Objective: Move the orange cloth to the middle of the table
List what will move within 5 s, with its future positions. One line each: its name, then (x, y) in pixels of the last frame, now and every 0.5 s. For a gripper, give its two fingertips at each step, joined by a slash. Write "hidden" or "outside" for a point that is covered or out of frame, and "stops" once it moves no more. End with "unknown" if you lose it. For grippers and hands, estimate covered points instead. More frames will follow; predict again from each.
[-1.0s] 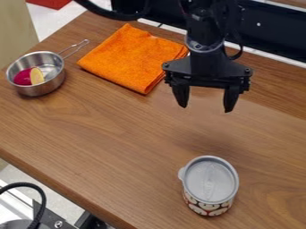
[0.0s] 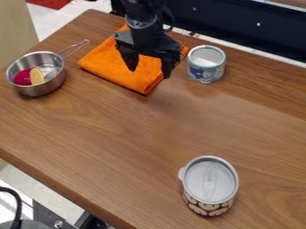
orange folded cloth: (134, 57) (134, 57) (134, 57) (134, 57) (134, 57) (132, 67) (131, 81) (132, 96) (141, 103) (153, 108) (165, 113)
black robot gripper: (133, 71)/(166, 78) (133, 56)/(155, 60) (138, 49)/(144, 49) (131, 54)/(138, 54) (130, 62)/(136, 62) (127, 76)/(133, 76) (124, 93)/(130, 92) (123, 108)/(130, 107) (131, 115)/(137, 115) (143, 120)/(149, 120) (156, 125)/(163, 125)

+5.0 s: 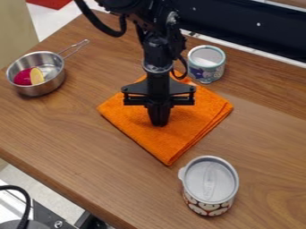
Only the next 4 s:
orange folded cloth: (165, 113) (168, 112) (168, 111) (169, 110) (171, 108) (170, 109) stops
black robot gripper: (156, 125)/(163, 125) (160, 122)/(167, 122) (155, 114)/(171, 114) (147, 105)/(173, 104) (139, 96)/(175, 93) (132, 91)/(172, 87) (128, 82)/(169, 79) (123, 67)/(163, 63) (106, 61)/(146, 57)

